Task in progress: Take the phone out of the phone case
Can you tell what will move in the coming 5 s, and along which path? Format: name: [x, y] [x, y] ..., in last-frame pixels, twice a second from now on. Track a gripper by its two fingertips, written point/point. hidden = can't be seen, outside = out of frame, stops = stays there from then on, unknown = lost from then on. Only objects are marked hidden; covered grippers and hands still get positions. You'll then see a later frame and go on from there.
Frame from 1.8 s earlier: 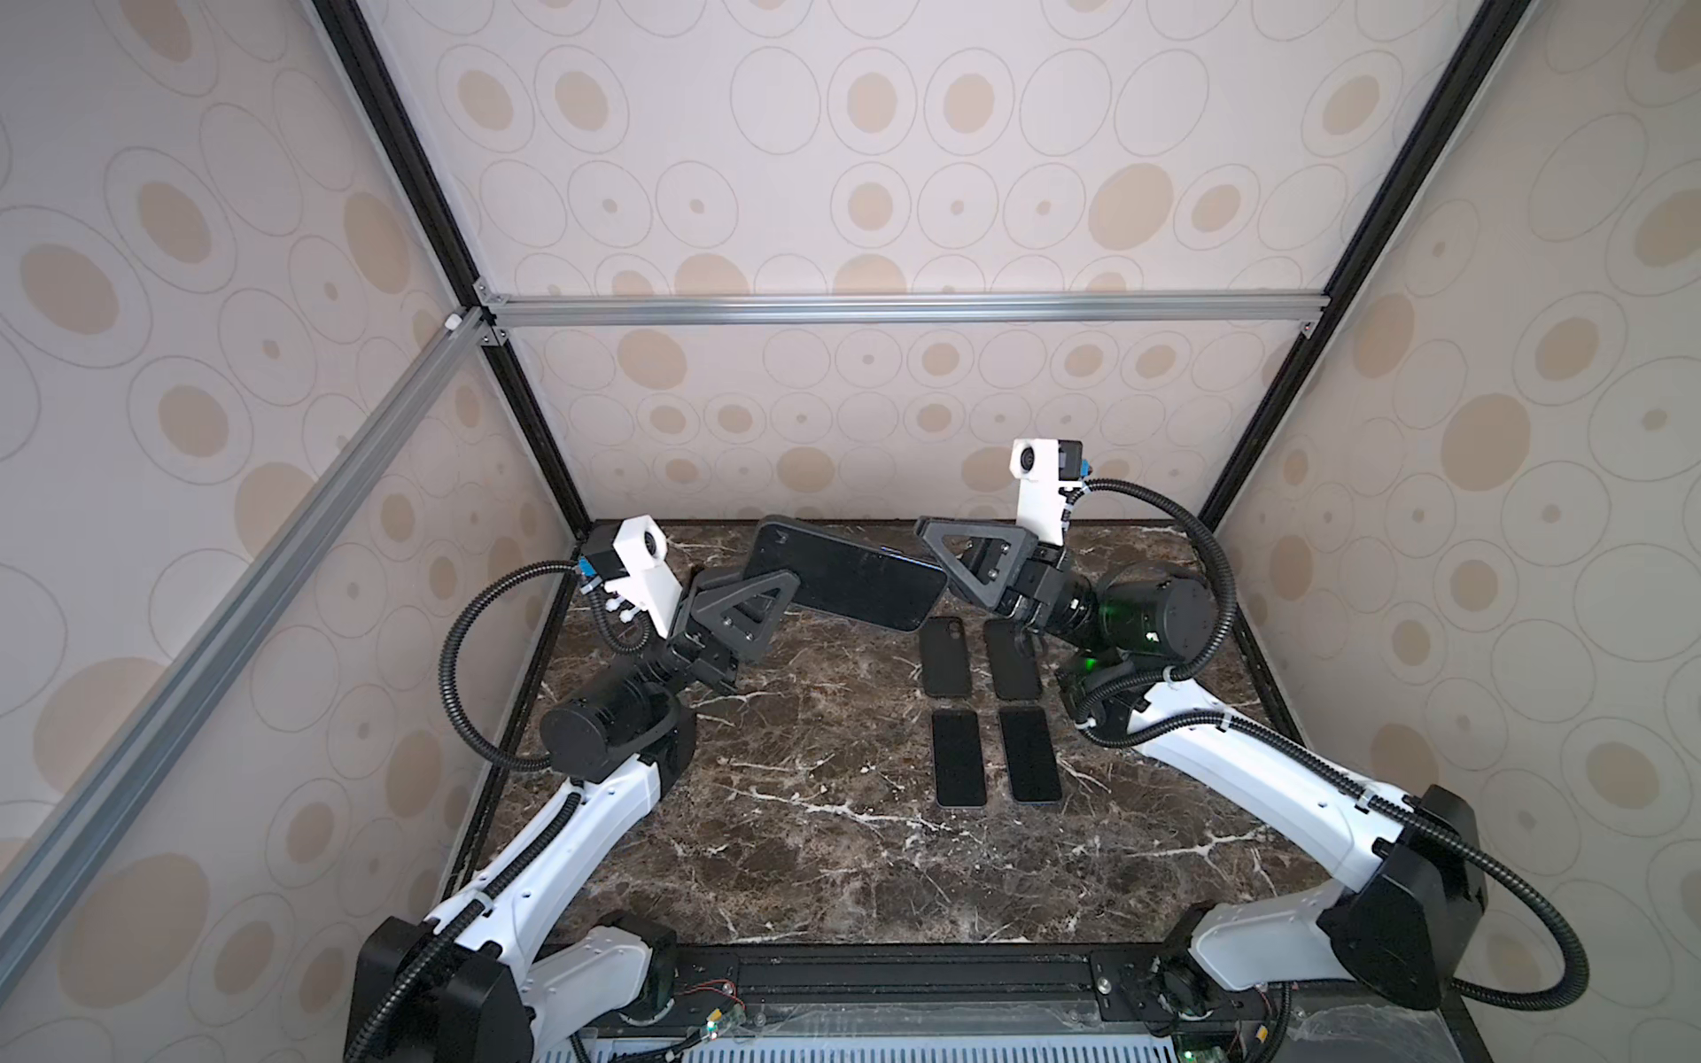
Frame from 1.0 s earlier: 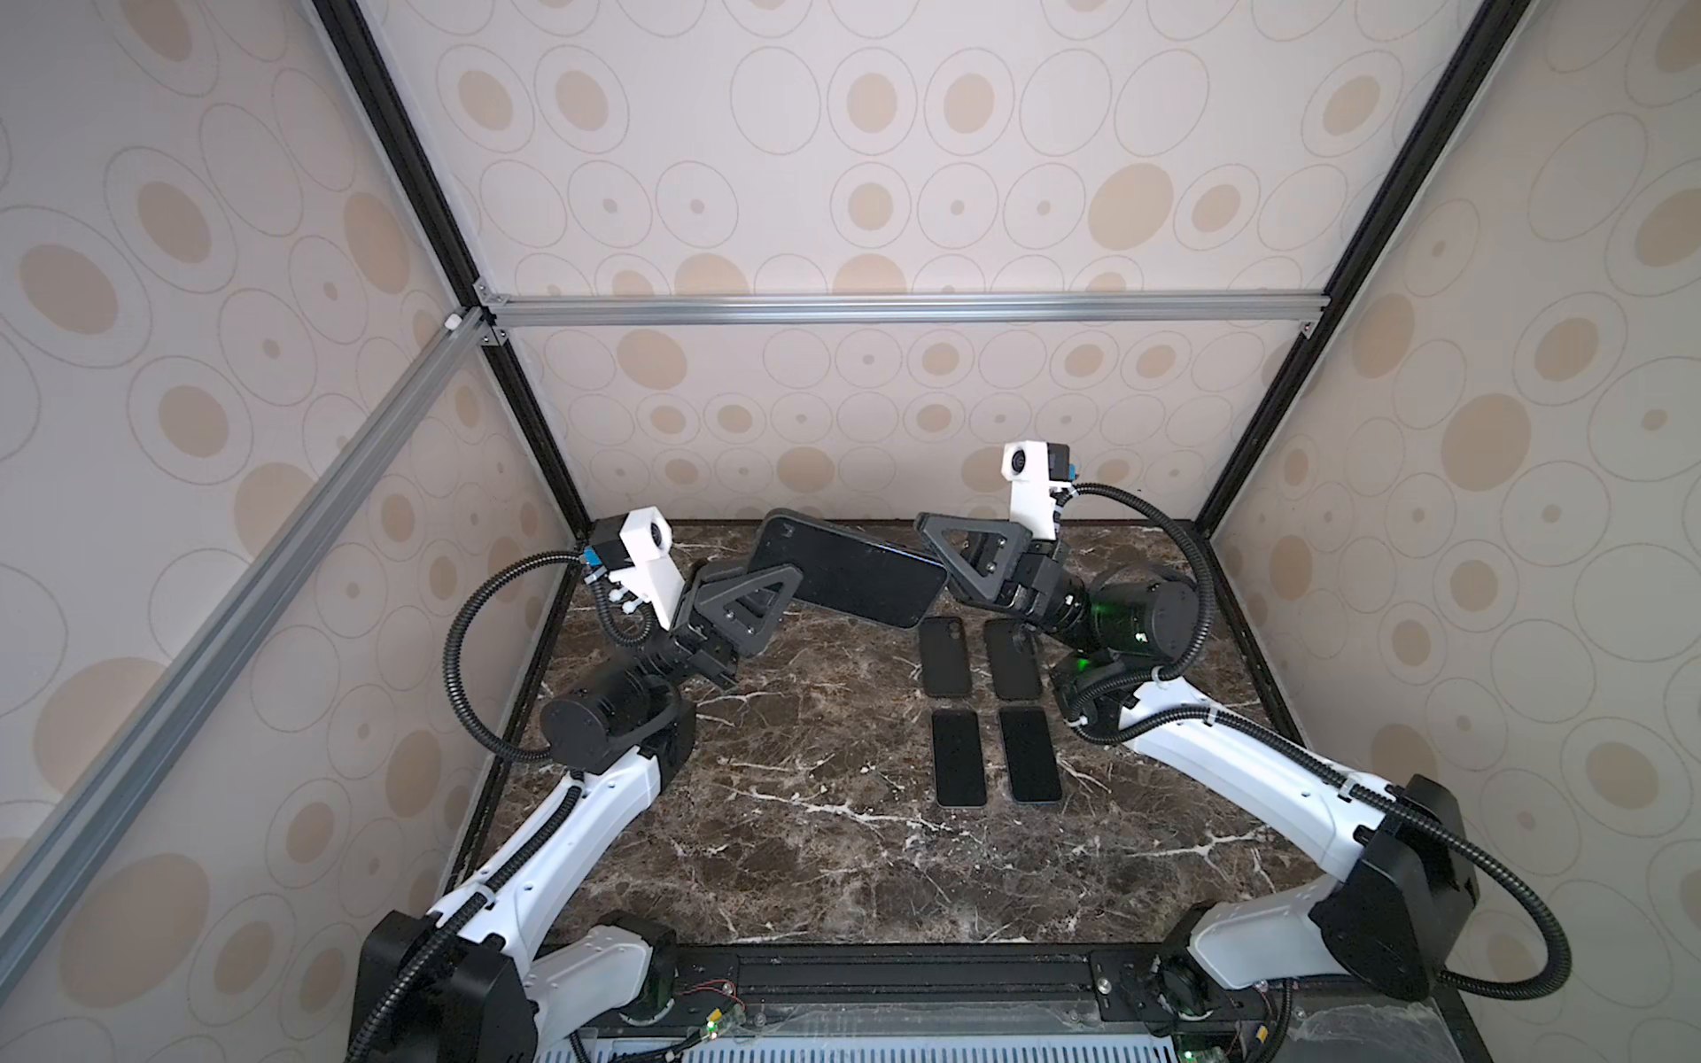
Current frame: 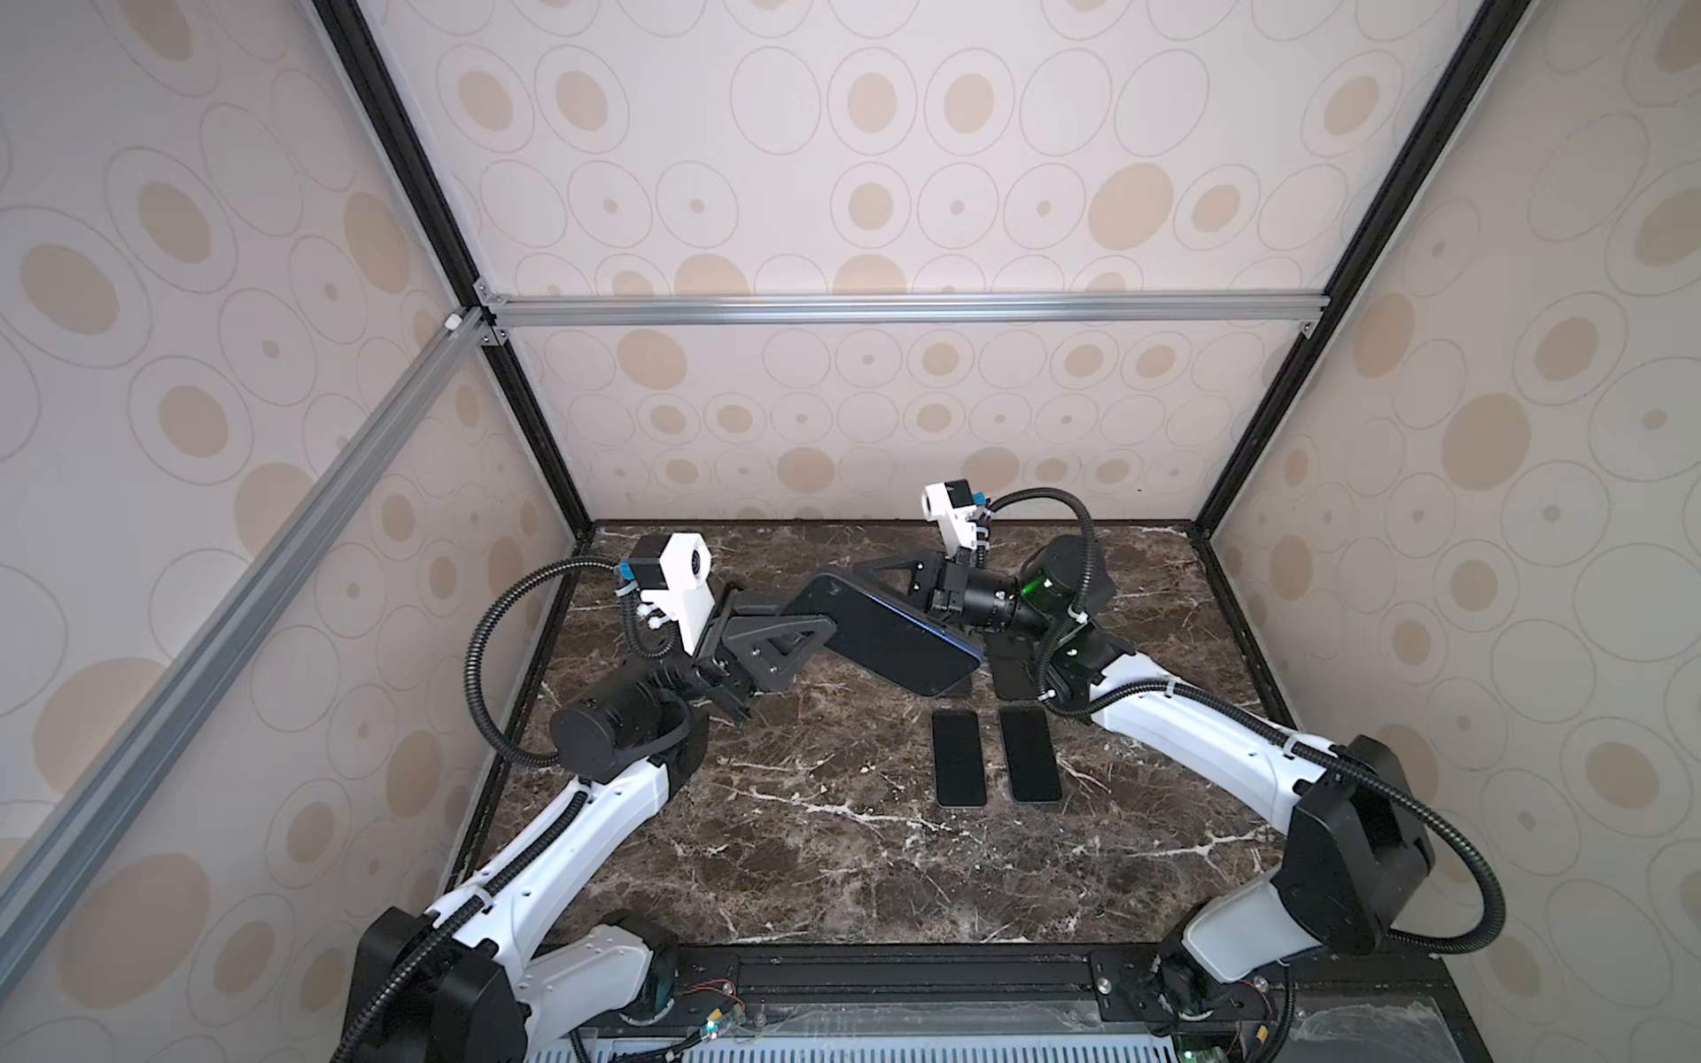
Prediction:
robot's left gripper: [832, 634]/[830, 641] [837, 638]/[837, 646] [865, 635]/[865, 642] [871, 642]/[871, 648] [874, 645]/[874, 651] [869, 607]/[873, 664] [865, 623]/[868, 669] [870, 626]/[869, 660] [876, 636]/[875, 658] stops
robot's right gripper: [859, 572]/[859, 572] [984, 567]/[994, 554] [974, 648]/[972, 592] [939, 666]/[929, 623] [924, 652]/[922, 642] [924, 649]/[924, 644] [930, 602]/[930, 598] [917, 605]/[917, 601] [915, 617]/[914, 612] stops

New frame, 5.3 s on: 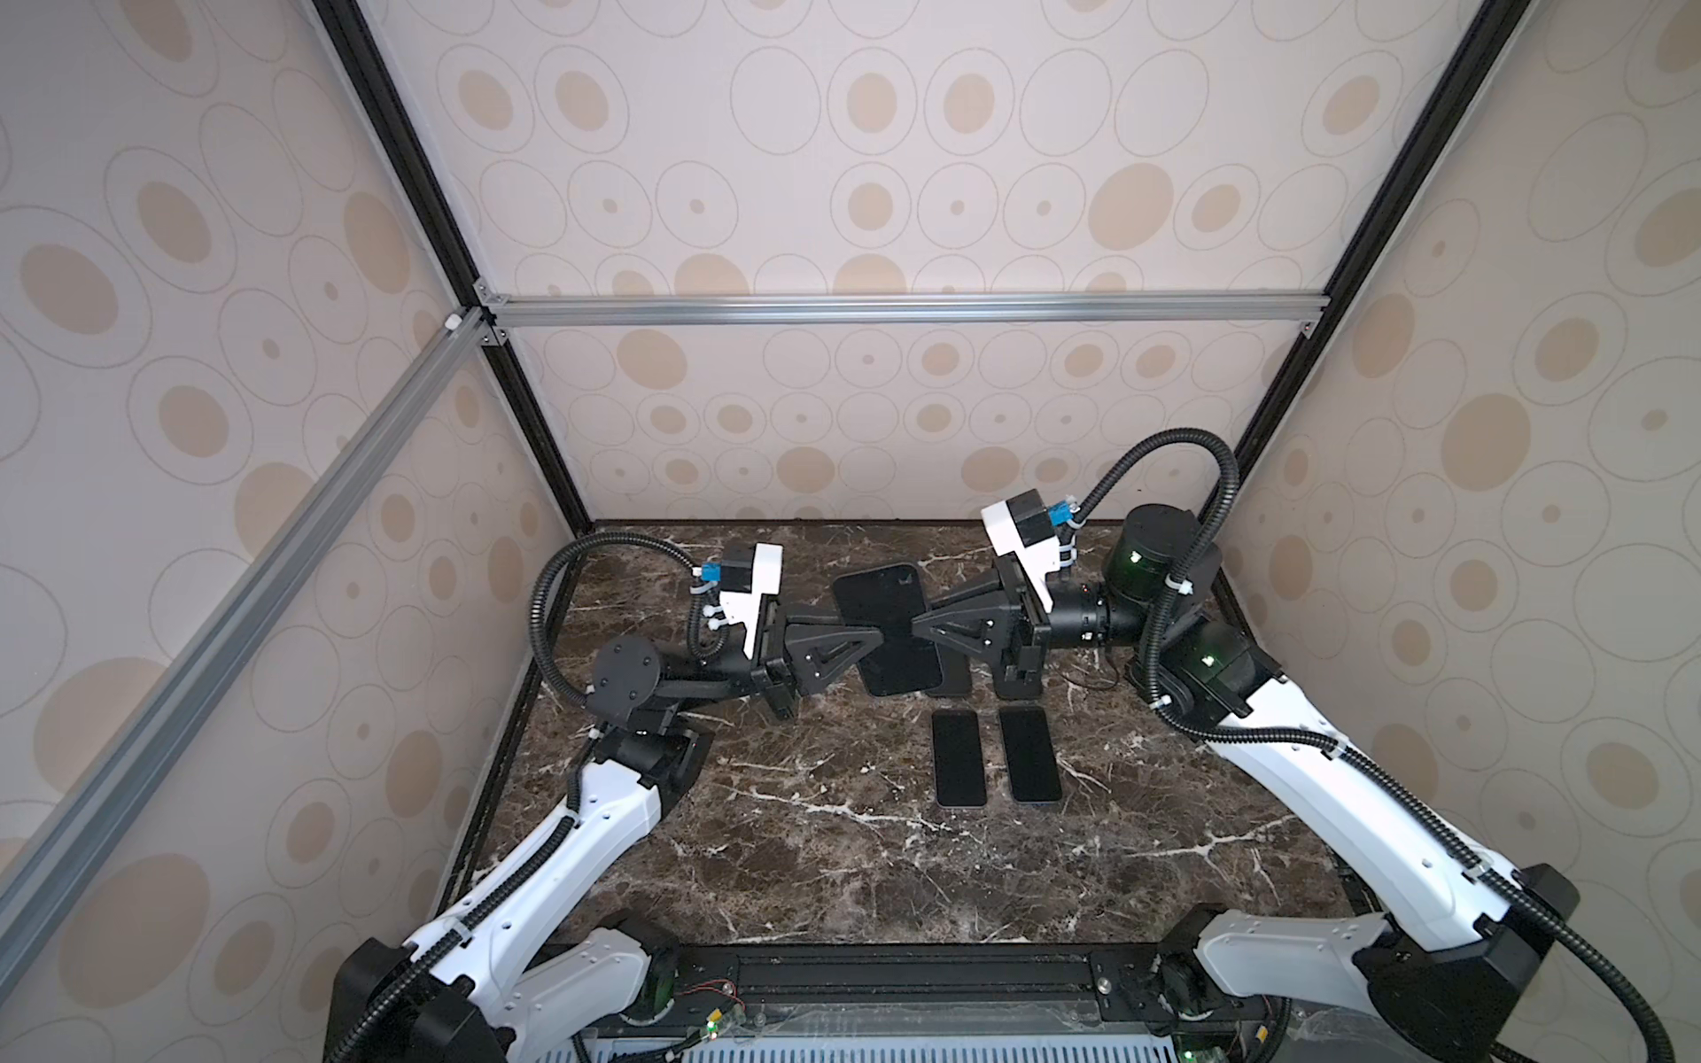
robot's right gripper: [918, 623]/[917, 618] [927, 590]/[926, 559] [903, 563]/[901, 545] [897, 553]/[897, 548] [891, 556]/[889, 553] [887, 556]/[883, 555] [888, 555]/[884, 554] [887, 550]/[883, 550] [889, 553]/[887, 552] [884, 549]/[882, 548] [878, 543]/[876, 542]

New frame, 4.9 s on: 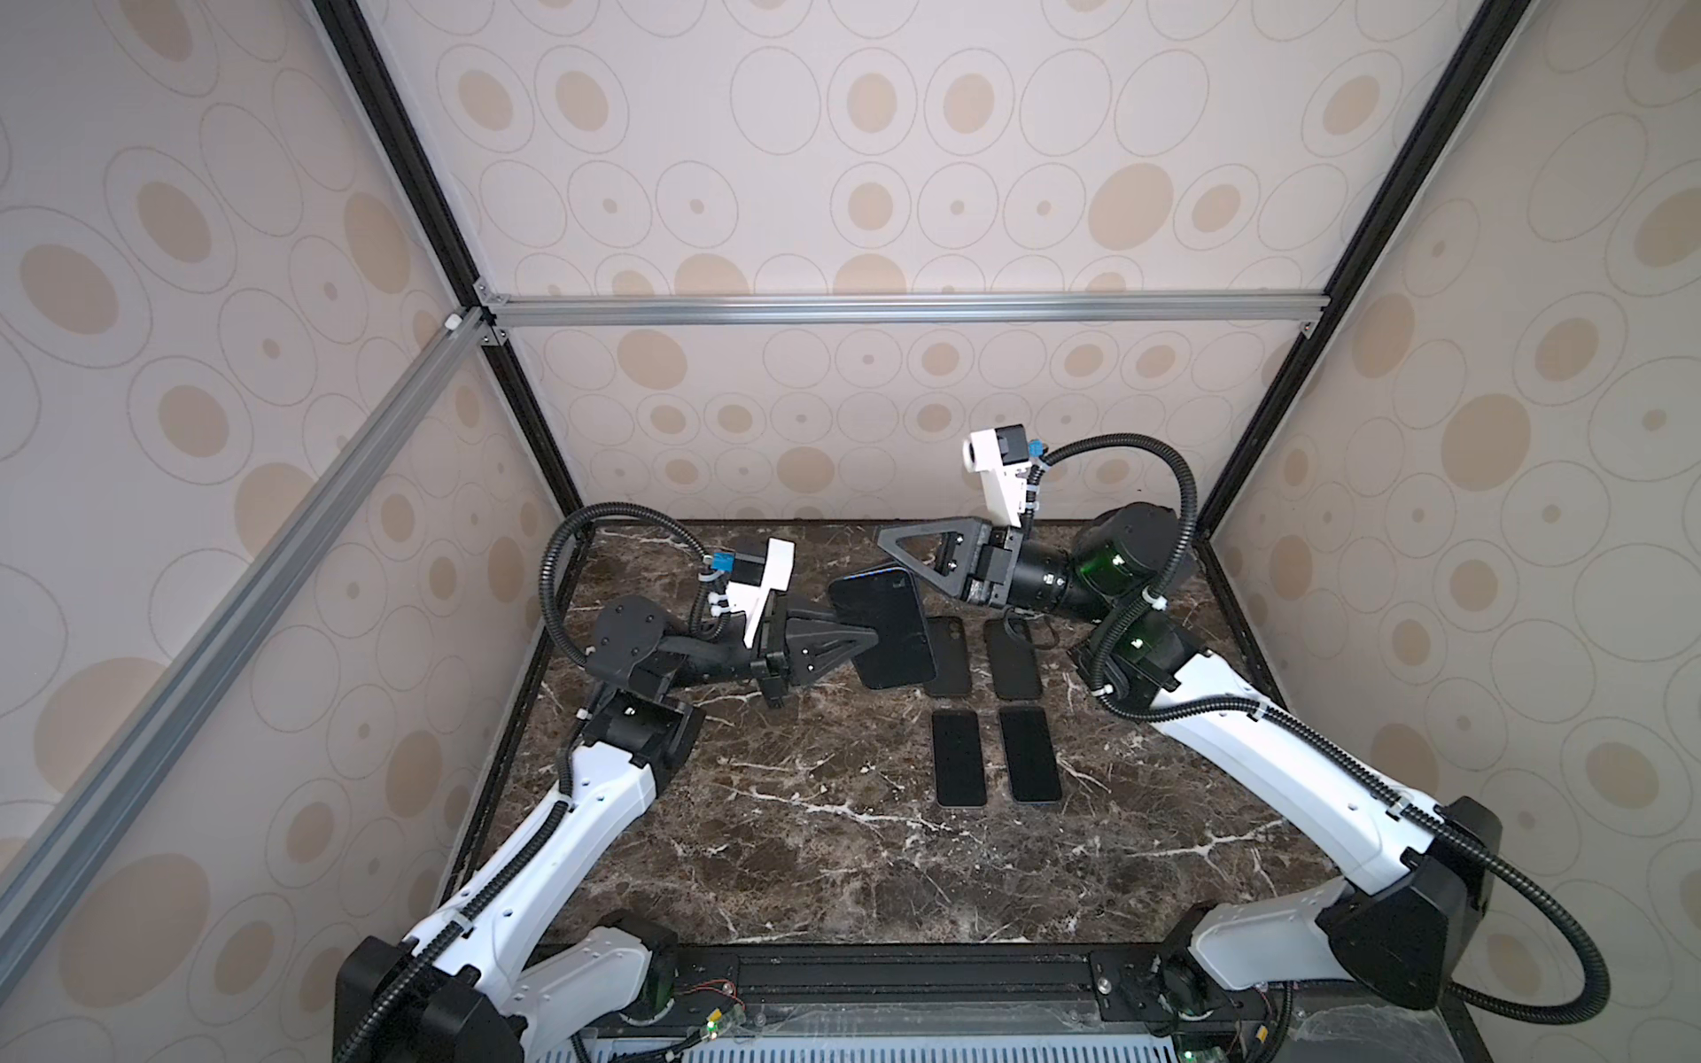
robot's right gripper: [877, 545]/[875, 544] [878, 541]/[876, 540] [883, 543]/[882, 542] [857, 583]/[857, 583] [967, 556]/[971, 546] [939, 640]/[939, 611] [923, 633]/[922, 599] [909, 633]/[907, 598] [908, 636]/[908, 601] [911, 628]/[913, 587] [912, 638]/[911, 601]

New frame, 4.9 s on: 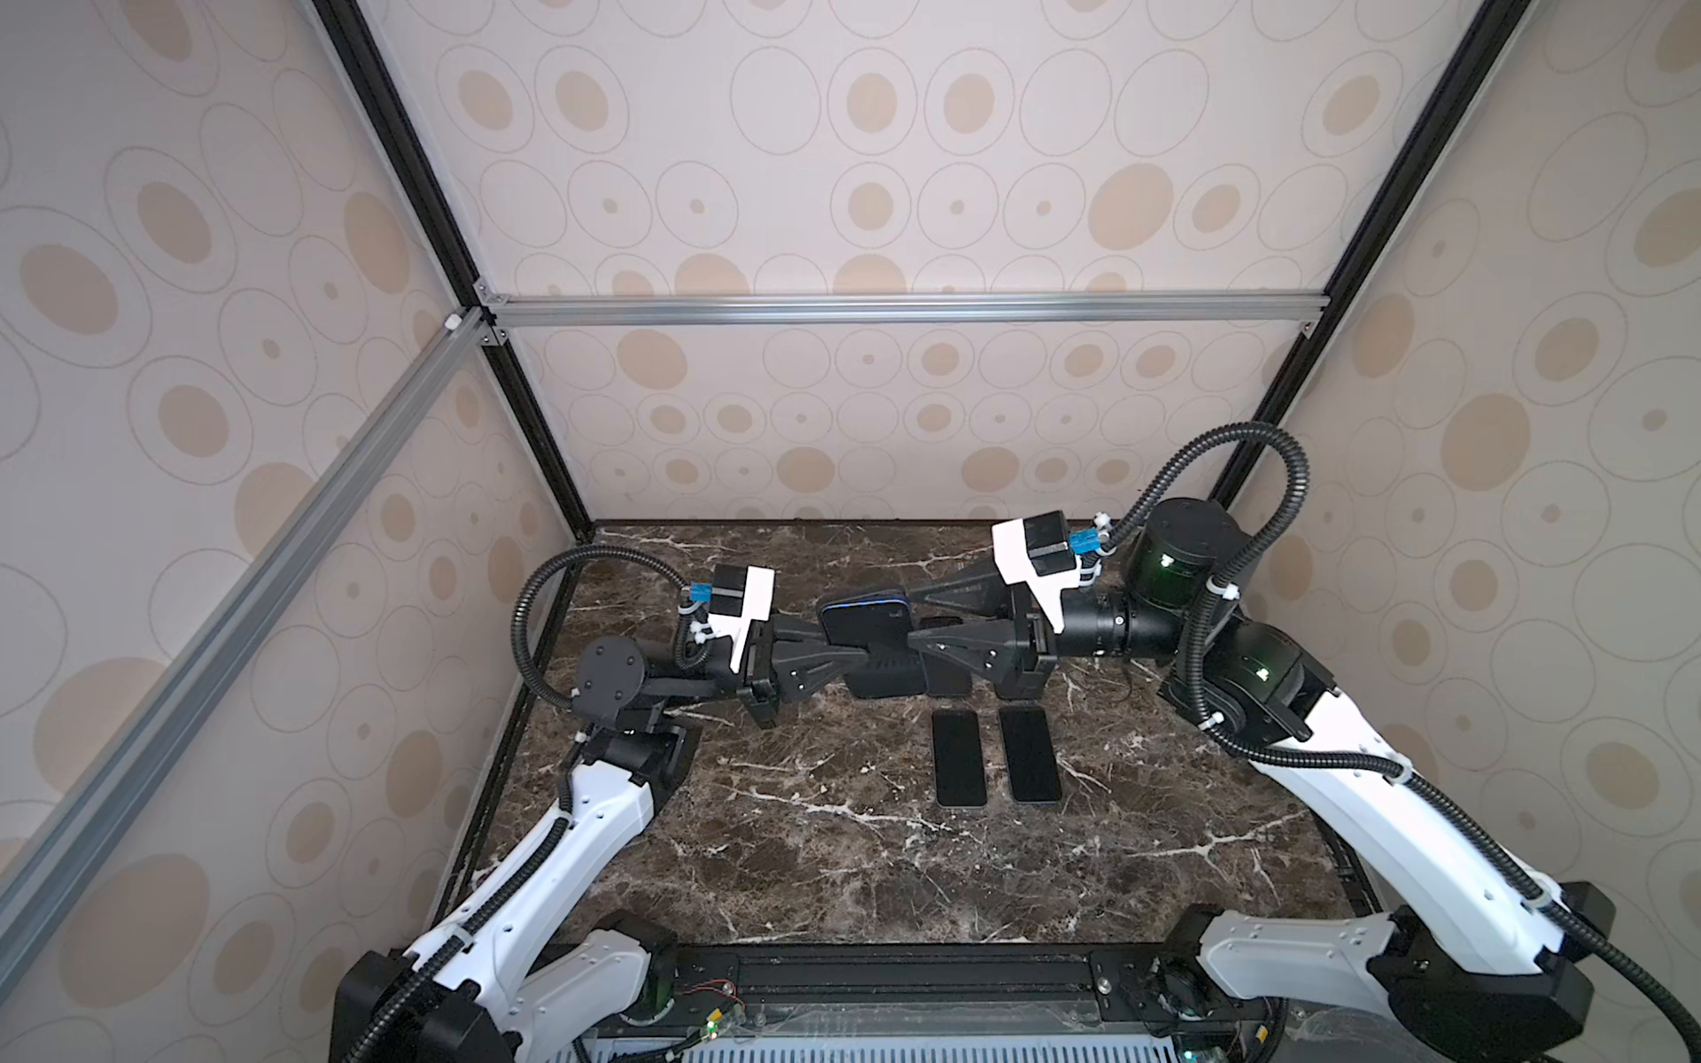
black smartphone: [872, 646] [869, 643] [869, 633] [869, 630] [869, 632] [866, 638] [871, 658] [872, 664] [857, 679] stops
black phone case: [872, 640] [869, 638] [869, 628] [869, 625] [869, 627] [866, 632] [869, 652] [869, 659] [854, 674] [846, 665] [843, 662]
robot's right gripper: [913, 638]/[913, 600] [904, 632]/[902, 596] [900, 637]/[900, 602] [895, 634]/[896, 601] [891, 628]/[892, 607] [883, 626]/[884, 609] [889, 651]/[887, 632] [887, 644]/[887, 639] [877, 645]/[878, 642] [880, 647]/[881, 645] [891, 649]/[891, 648]

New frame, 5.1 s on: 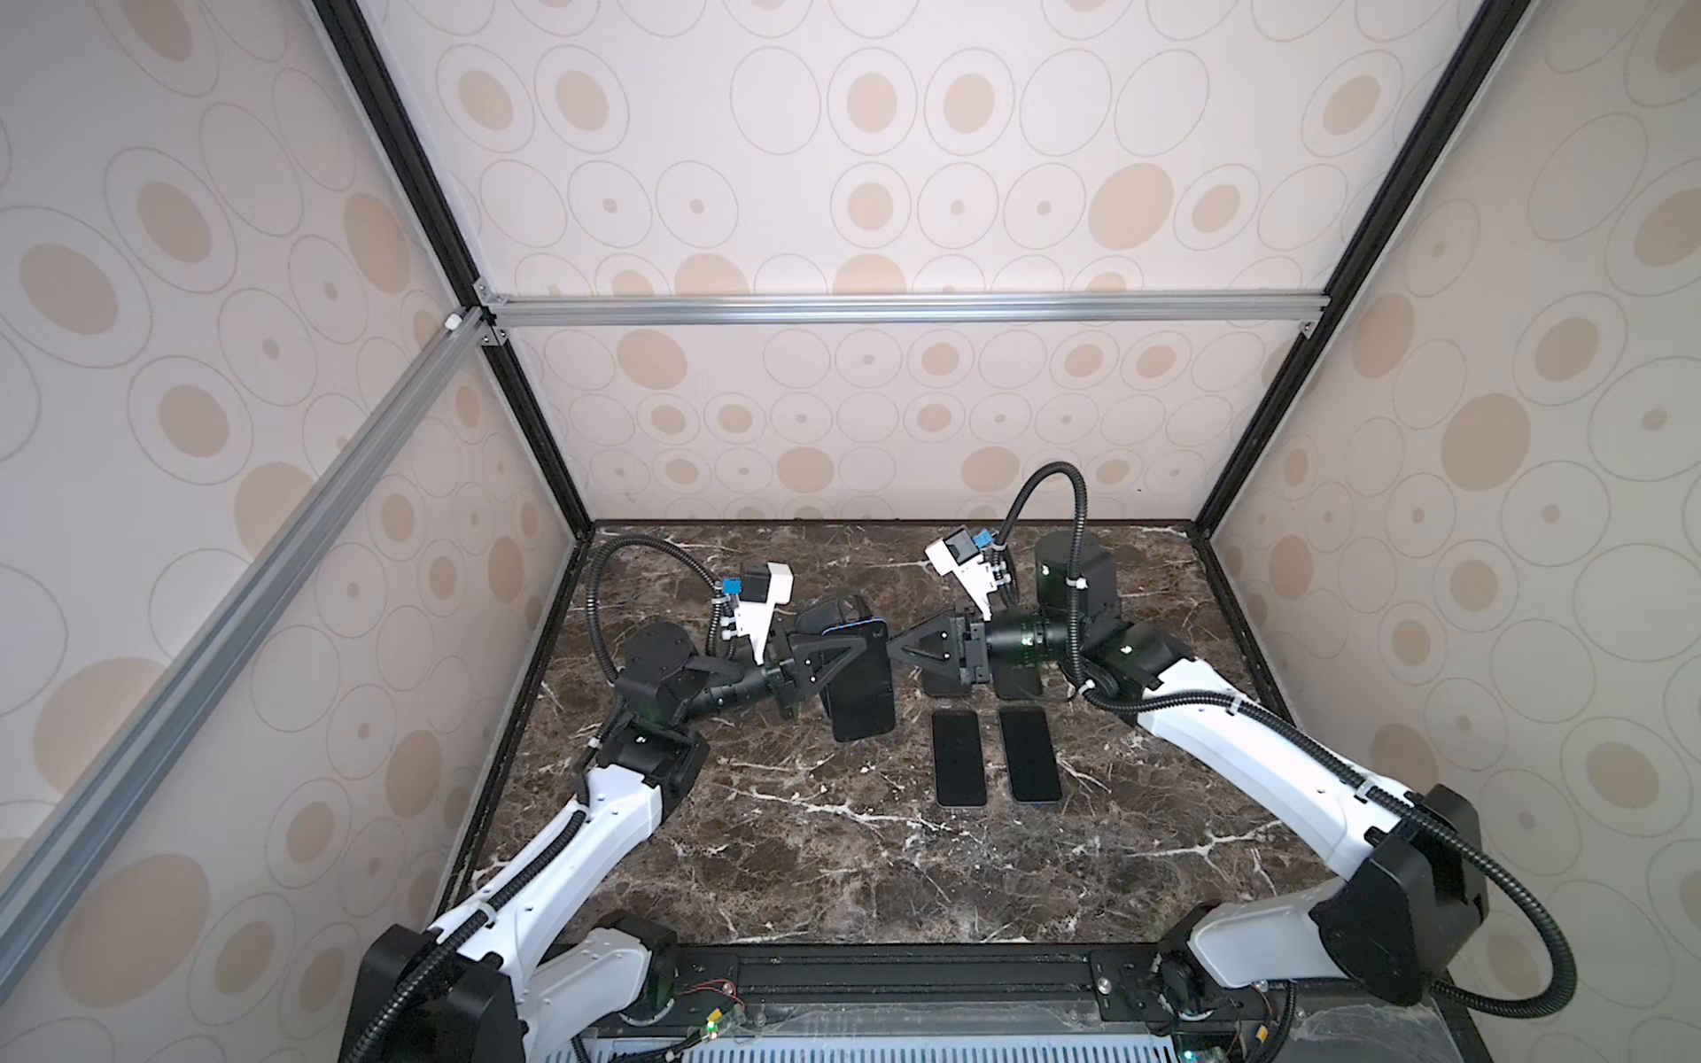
black smartphone: [853, 680] [853, 675] [849, 645] [850, 635] [853, 635] [869, 638] [897, 670] [908, 726] [890, 743] [881, 754] [880, 761]
black phone case: [843, 662] [840, 654] [834, 627] [832, 617] [832, 614] [811, 611] [794, 624] [747, 647] [745, 665] [747, 676] [753, 679]
robot's left gripper: [860, 647]/[862, 650] [857, 641]/[859, 645] [845, 606]/[846, 609] [842, 597]/[843, 600] [842, 594]/[843, 597] [817, 574]/[819, 580] [788, 576]/[790, 577] [743, 608]/[746, 607] [743, 628]/[746, 627] stops
robot's right gripper: [891, 648]/[891, 646] [900, 676]/[901, 664] [892, 697]/[893, 678] [885, 689]/[881, 677] [876, 686]/[875, 684] [893, 691]/[893, 688] [919, 709]/[919, 707] [920, 778]/[922, 779] [889, 781]/[892, 783] [874, 786]/[877, 788] [876, 793]/[882, 797]

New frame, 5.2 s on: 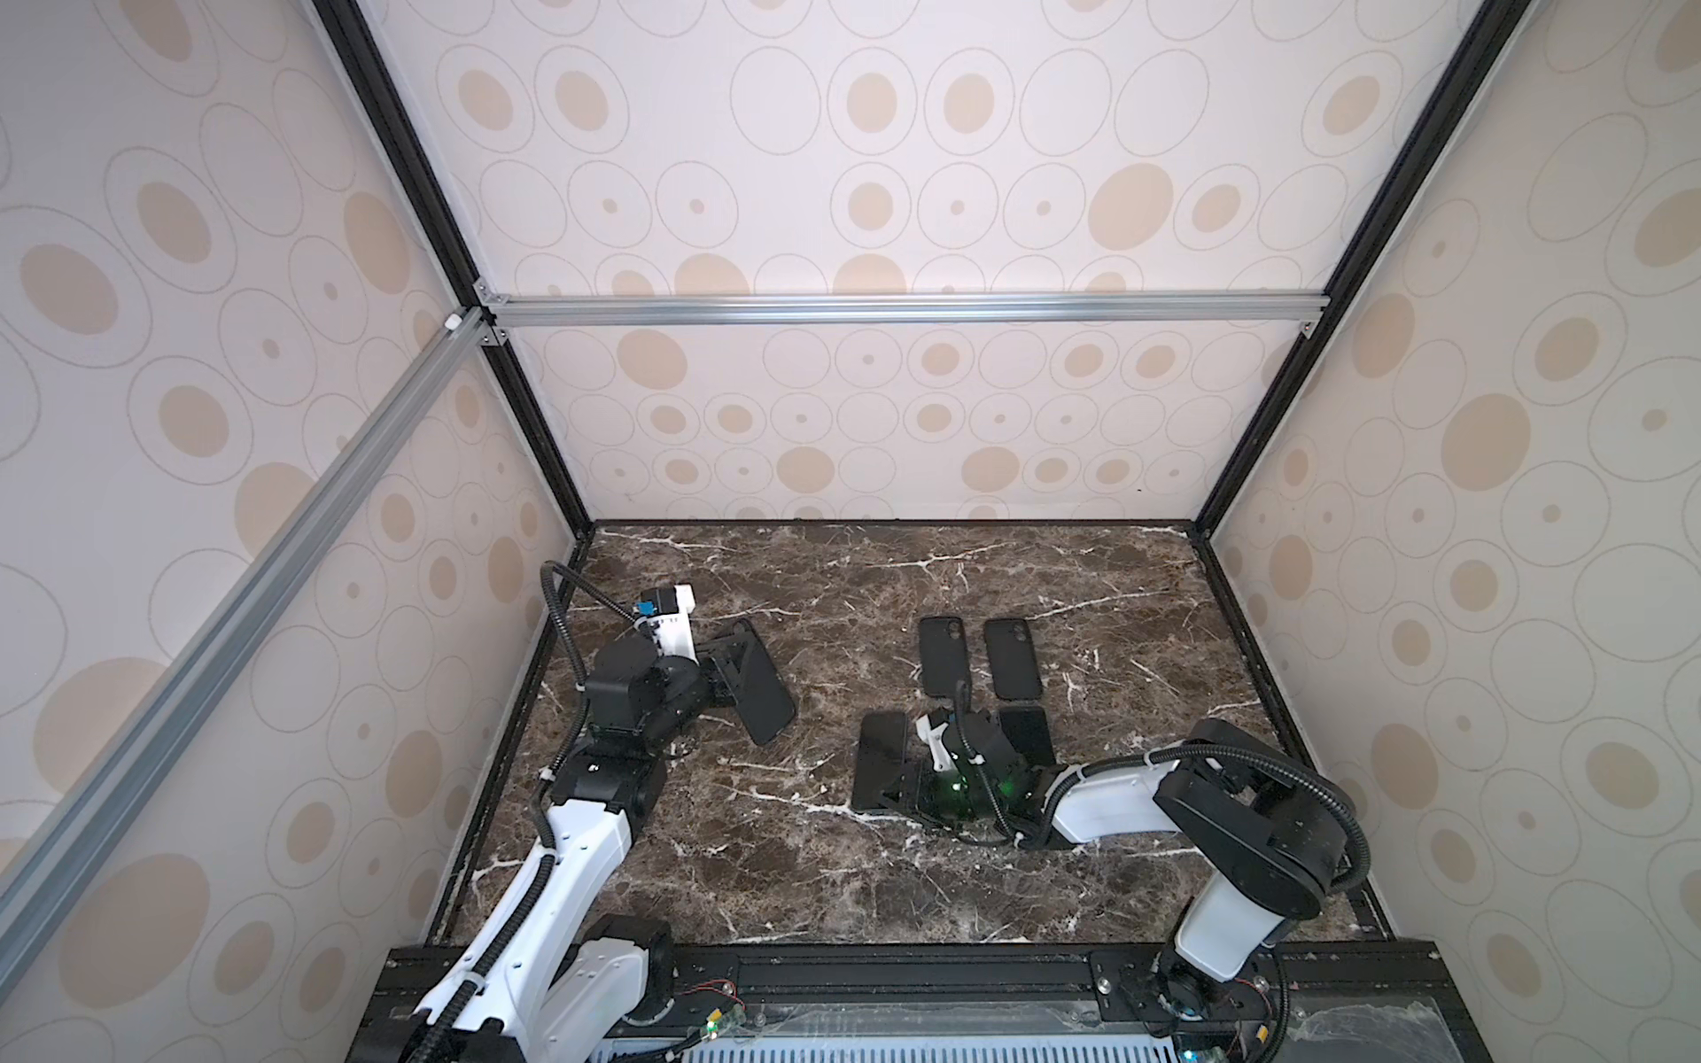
black phone case: [755, 680] [757, 683] [795, 688] [833, 692] [849, 694] [883, 686] [899, 669] [891, 654] stops
robot's left gripper: [752, 637]/[754, 637] [754, 639]/[757, 638] [820, 644]/[822, 645] [851, 651]/[852, 653] [857, 656]/[858, 658] [825, 623]/[859, 640] [781, 657]/[833, 656] [779, 684]/[829, 680] stops
robot's right gripper: [876, 795]/[886, 800] [889, 790]/[903, 795] [886, 702]/[914, 685] [866, 702]/[885, 682] [868, 687]/[869, 686] [891, 674]/[891, 674] [915, 663]/[915, 663] [907, 649]/[907, 649] [905, 668]/[905, 668] [901, 653]/[901, 653] [899, 653]/[909, 657]

